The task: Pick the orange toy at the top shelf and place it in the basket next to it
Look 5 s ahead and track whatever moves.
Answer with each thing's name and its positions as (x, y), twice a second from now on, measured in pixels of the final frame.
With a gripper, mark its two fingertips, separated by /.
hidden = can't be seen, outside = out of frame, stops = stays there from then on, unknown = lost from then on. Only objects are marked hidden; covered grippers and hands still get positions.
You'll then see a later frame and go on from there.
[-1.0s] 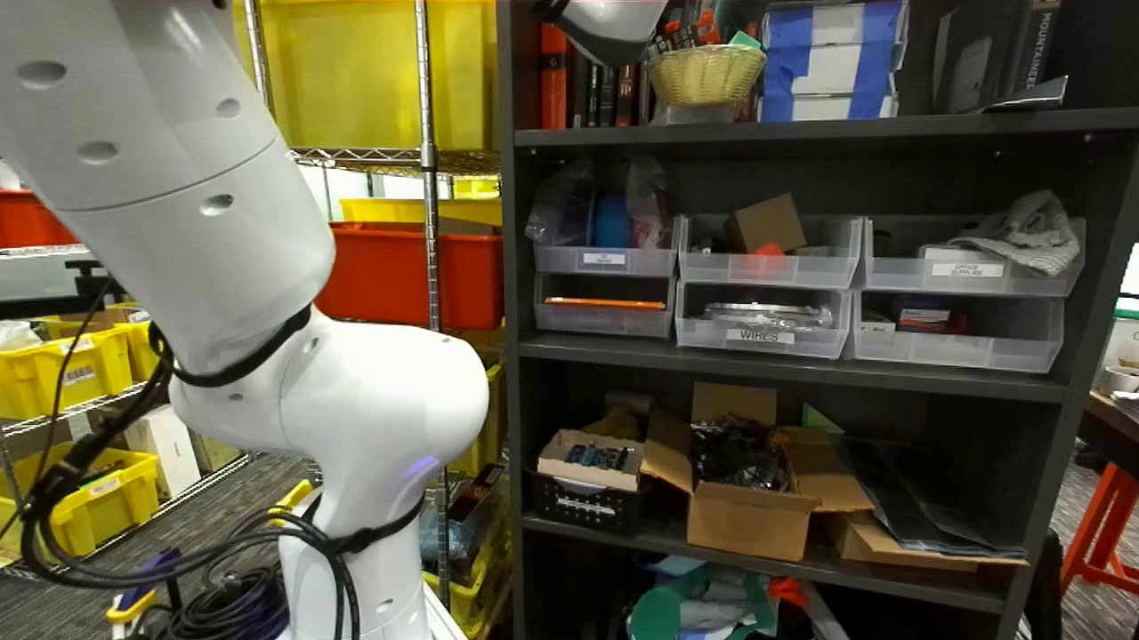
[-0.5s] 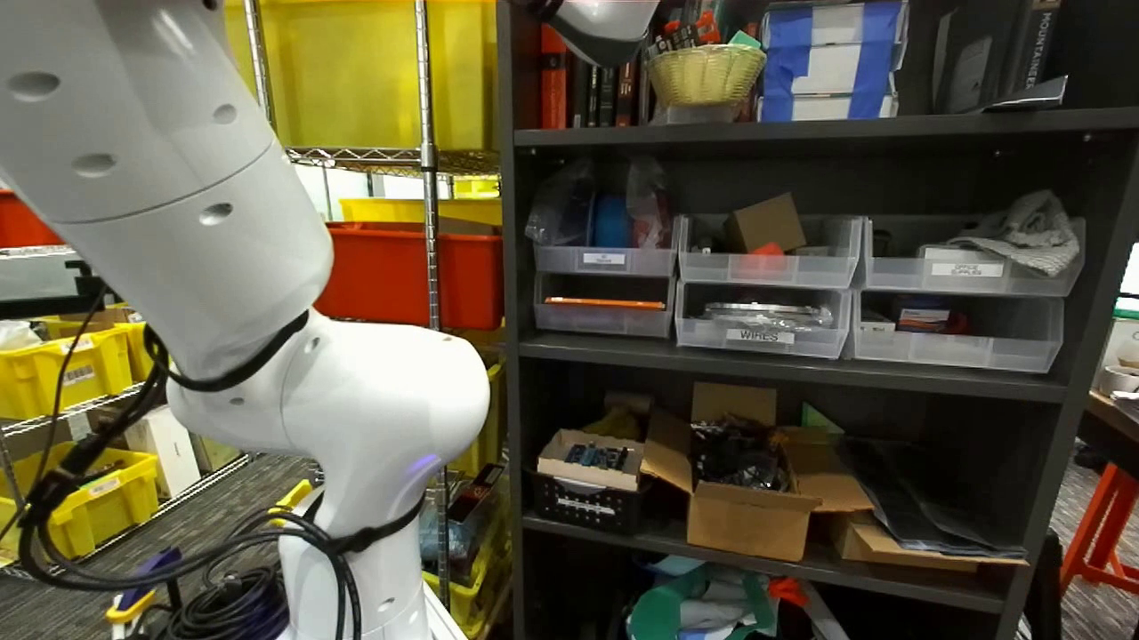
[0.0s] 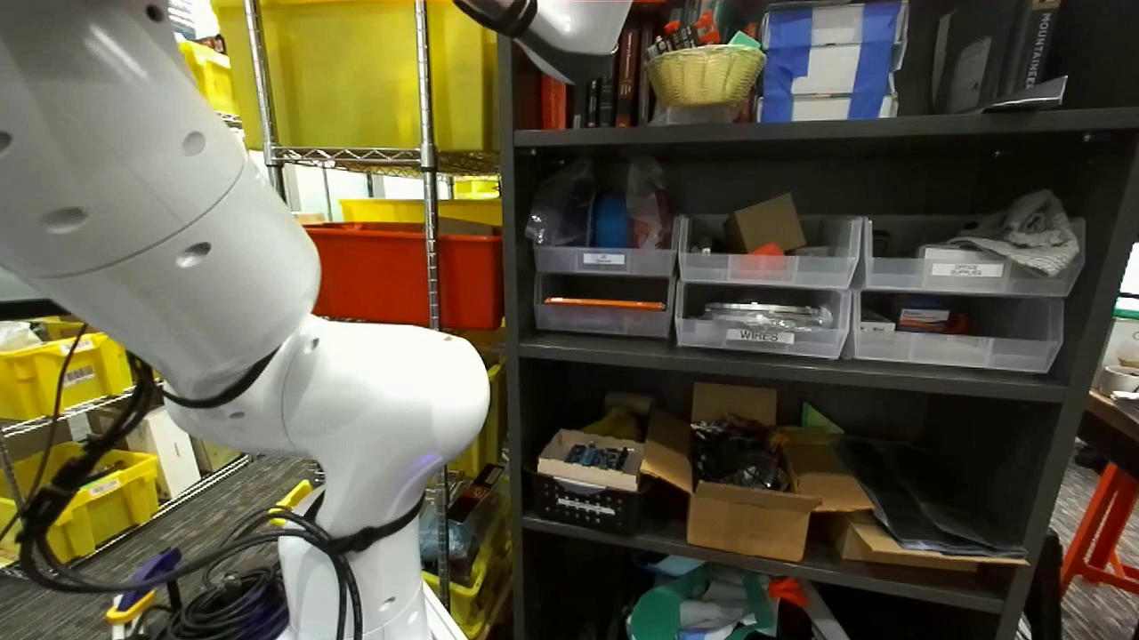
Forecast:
gripper: (614, 12)/outside (577, 62)/(620, 19) (557, 110)/(598, 69) (565, 164)/(604, 126) (579, 205)/(616, 167) (610, 256)/(651, 223) (630, 292)/(676, 267) (666, 286)/(717, 267) (677, 277)/(731, 265) (665, 280)/(717, 274) (665, 280)/(717, 274)

